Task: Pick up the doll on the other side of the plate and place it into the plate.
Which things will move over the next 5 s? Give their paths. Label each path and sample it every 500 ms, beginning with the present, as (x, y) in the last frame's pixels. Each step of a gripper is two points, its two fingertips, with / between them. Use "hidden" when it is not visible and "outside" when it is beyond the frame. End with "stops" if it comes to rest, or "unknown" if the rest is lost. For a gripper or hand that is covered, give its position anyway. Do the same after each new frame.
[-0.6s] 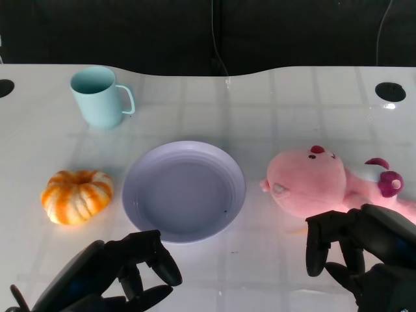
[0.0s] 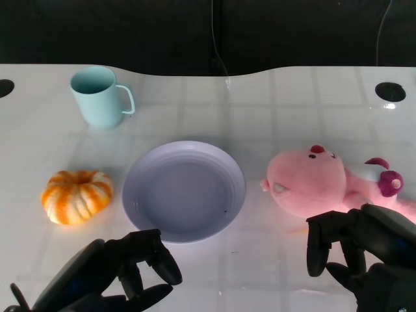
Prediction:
pink plush doll: (334, 185) (334, 185) (334, 185) (334, 185) (334, 185) (334, 183) (329, 174) (321, 159) (312, 141) (271, 134) (210, 144)
left gripper: (172, 287)/(178, 282) (172, 289)/(179, 284) (172, 290)/(179, 285) (173, 292)/(179, 287) (175, 293)/(181, 288) (177, 296)/(183, 291) (178, 299)/(185, 294) (178, 300)/(185, 295) (178, 299)/(184, 294) (181, 304)/(187, 299) (189, 310)/(196, 307)
right gripper: (327, 265)/(314, 274) (331, 249)/(322, 224) (336, 234)/(329, 173) (340, 219)/(337, 123) (350, 228)/(339, 138) (352, 214)/(341, 154) (346, 197)/(340, 156) (339, 181)/(333, 142) (331, 165)/(325, 124) (292, 157)/(283, 112) (233, 162)/(220, 119)

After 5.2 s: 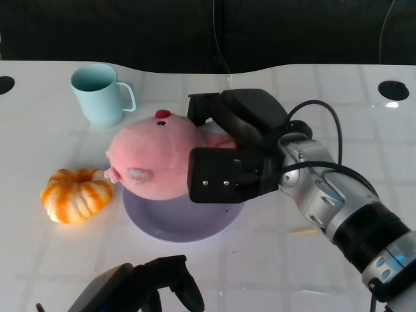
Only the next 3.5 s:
pink plush doll: (186, 151) (186, 169) (189, 178) stops
right gripper: (209, 166)/(195, 126) (201, 170)/(177, 119) (203, 181)/(177, 113) (233, 206)/(208, 146) (282, 243)/(259, 210) (315, 278)/(295, 274) (332, 276)/(320, 292) (319, 278)/(306, 292)

